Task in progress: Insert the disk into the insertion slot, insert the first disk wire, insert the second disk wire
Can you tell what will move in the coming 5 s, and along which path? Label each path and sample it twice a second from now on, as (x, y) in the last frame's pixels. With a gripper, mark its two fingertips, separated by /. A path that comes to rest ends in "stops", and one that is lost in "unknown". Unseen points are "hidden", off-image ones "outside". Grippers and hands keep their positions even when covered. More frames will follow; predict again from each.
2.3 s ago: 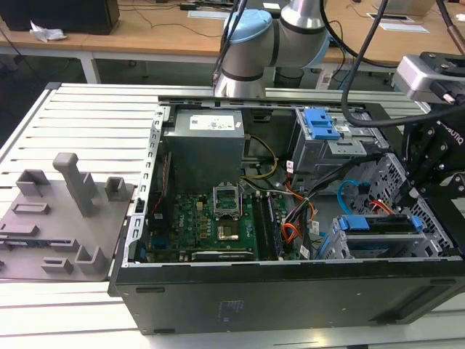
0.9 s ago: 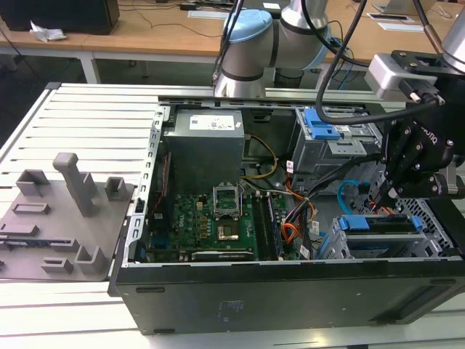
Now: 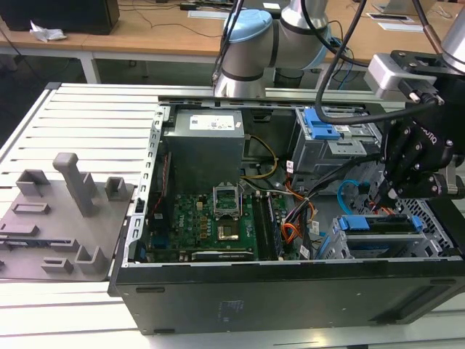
gripper: (379, 201)/(379, 203) (376, 196)/(382, 208) (379, 190)/(384, 202) (371, 181)/(376, 192) (368, 182)/(374, 193) (358, 183)/(364, 194) (357, 184)/(362, 195) (358, 188)/(360, 191) (358, 188)/(360, 192) (361, 194)/(363, 197) (361, 195)/(363, 199)

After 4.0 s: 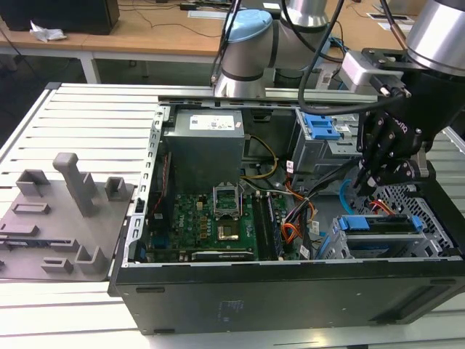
blue SATA cable with black connector: (349, 194) (350, 195) (352, 196) (354, 197) (355, 198) (358, 199) (360, 200) (362, 201) stops
gripper: (358, 188)/(360, 192) (361, 194)/(363, 197) (361, 195)/(363, 199) (364, 196)/(366, 200) (368, 201)/(370, 204) (372, 207)/(374, 211) (376, 208)/(378, 212) (378, 211)/(380, 214) (380, 212)/(382, 215) (380, 215)/(382, 219) (379, 217)/(381, 220)

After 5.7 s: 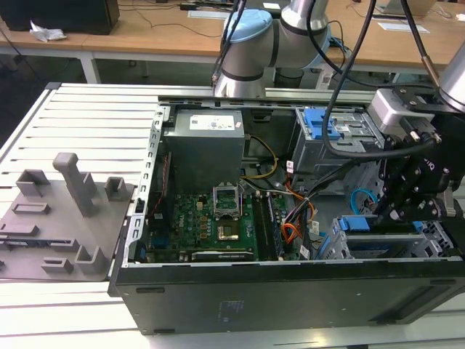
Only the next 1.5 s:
gripper: (378, 214)/(382, 222) (385, 205)/(389, 213) (393, 199)/(394, 199) (392, 194)/(392, 195)

